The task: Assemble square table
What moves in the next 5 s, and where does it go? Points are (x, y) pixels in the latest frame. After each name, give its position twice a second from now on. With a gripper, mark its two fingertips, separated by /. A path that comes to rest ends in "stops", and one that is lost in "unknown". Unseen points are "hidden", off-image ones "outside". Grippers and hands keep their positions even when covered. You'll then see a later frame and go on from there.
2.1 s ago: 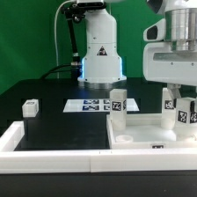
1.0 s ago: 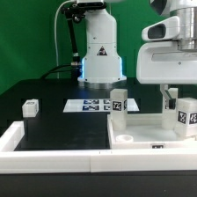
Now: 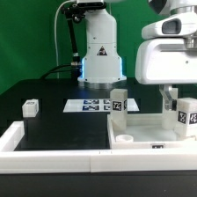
gripper: (175, 110)/outside (183, 109)/outside (182, 109)/outside (178, 110)/(195, 111) (177, 110)/(191, 112) (176, 110)/(188, 112) (165, 109)/outside (168, 110)/outside (175, 110)/outside (178, 110)/outside (185, 110)/outside

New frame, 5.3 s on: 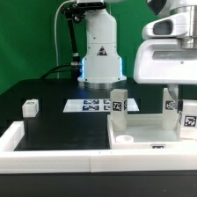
gripper: (183, 110)/outside (179, 110)/(195, 111) (178, 109)/(191, 112) (173, 108)/outside (172, 109)/outside (173, 110)/outside (175, 111)/outside (182, 111)/outside (181, 110)/outside (182, 109)/(195, 112) (183, 109)/(195, 112)

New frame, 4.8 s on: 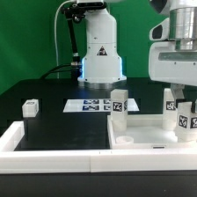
gripper: (183, 109)/(195, 112) (176, 108)/outside (170, 108)/outside (173, 110)/outside (175, 111)/outside (184, 111)/outside (182, 111)/outside (181, 110)/(195, 112) (181, 110)/(194, 112) (171, 109)/outside (168, 110)/outside

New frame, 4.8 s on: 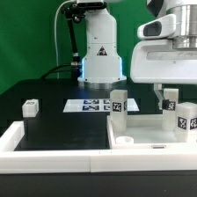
white tagged table leg: (187, 123) (187, 123) (187, 123) (186, 123) (185, 123) (184, 123) (175, 123) stops
white square tabletop: (153, 134) (153, 134) (153, 134) (153, 134) (152, 133) (151, 133) (145, 131) stops
white tagged table leg: (119, 110) (119, 110) (119, 110) (119, 110) (119, 109) (119, 108) (119, 106) (119, 108) stops
gripper: (169, 109)/outside (171, 111)/outside (174, 111)/outside (180, 111)/outside (183, 111)/outside (178, 111)/(195, 112) (168, 110)/(186, 112) (159, 109)/(195, 114) (148, 89)/(185, 91) (96, 84)/(134, 86) (95, 85)/(132, 87)

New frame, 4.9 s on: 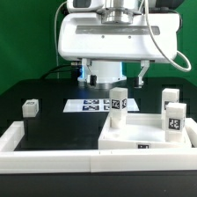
gripper: (96, 85)/(133, 87) (74, 86)/(110, 89) (30, 82)/(65, 86) (7, 80)/(41, 82) outside/(30, 87) (7, 86)/(36, 87) (8, 90)/(36, 92) (7, 92)/(35, 94) (5, 94)/(33, 94) (14, 99)/(41, 97) (19, 105)/(45, 104)

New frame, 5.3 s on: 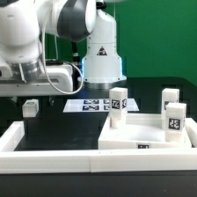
white tagged table leg: (30, 108) (30, 108) (30, 108) (30, 108) (30, 108) (30, 108) (32, 108) (34, 106) (38, 93) (43, 83) (45, 86)
gripper: (21, 105)/(46, 104) (15, 107)/(41, 106) (14, 106)/(39, 106) (16, 107)/(40, 105) (18, 108)/(43, 106) (22, 107)/(46, 106) (22, 108)/(44, 108) (28, 108)/(38, 108) (36, 89)/(47, 89) (35, 84)/(47, 84) (48, 80)/(61, 81)

